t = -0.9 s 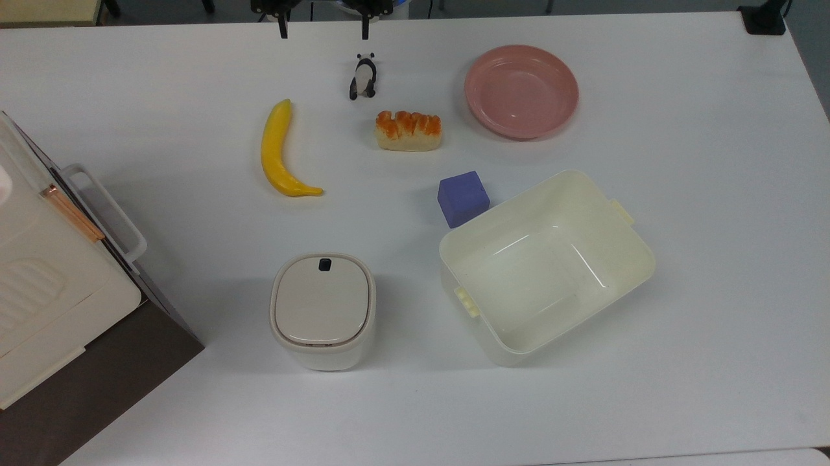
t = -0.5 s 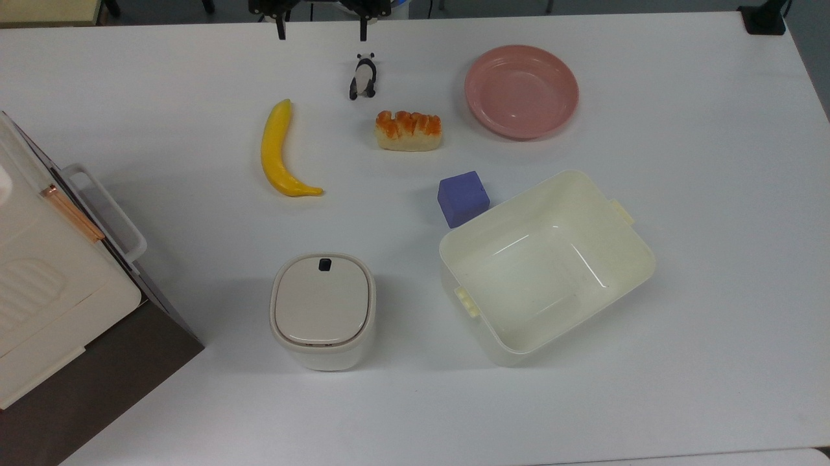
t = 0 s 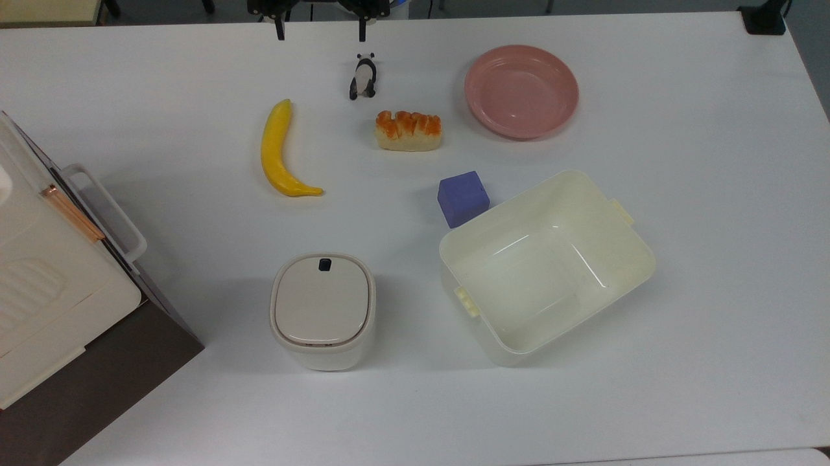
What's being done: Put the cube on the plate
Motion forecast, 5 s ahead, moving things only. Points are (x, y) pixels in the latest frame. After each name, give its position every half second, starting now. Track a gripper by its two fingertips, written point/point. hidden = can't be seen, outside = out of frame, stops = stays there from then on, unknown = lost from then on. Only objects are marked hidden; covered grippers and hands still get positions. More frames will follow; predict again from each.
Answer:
purple cube: (463, 199) (463, 199) (463, 199) (463, 199) (463, 199) (463, 199) (463, 199) (464, 200) (456, 195) (461, 158) (468, 145)
gripper: (287, 35)/(359, 37) (310, 46)/(380, 45) (353, 84)/(418, 78) (389, 133)/(447, 123) (409, 163)/(463, 151) (426, 178)/(477, 165) (441, 180)/(491, 166) (449, 190)/(487, 180) (443, 186)/(470, 178) (443, 147)/(471, 139) (456, 132)/(484, 124)

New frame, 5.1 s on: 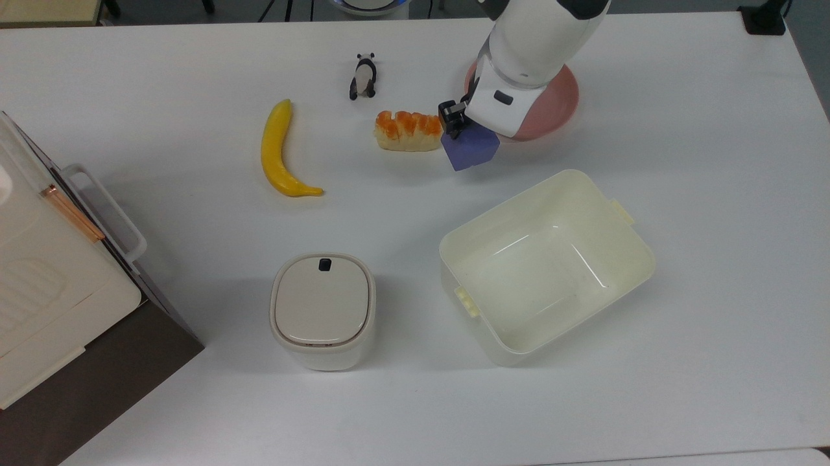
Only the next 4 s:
purple cube: (469, 142) (473, 123) (491, 99) (511, 84) (522, 77) (501, 84) stops
gripper: (456, 130)/(484, 122) (457, 113)/(486, 104) (478, 83)/(504, 74) (499, 72)/(523, 62) (517, 64)/(542, 53) (510, 65)/(552, 48) (488, 65)/(536, 51) (397, 66)/(460, 65) (323, 43)/(392, 51)

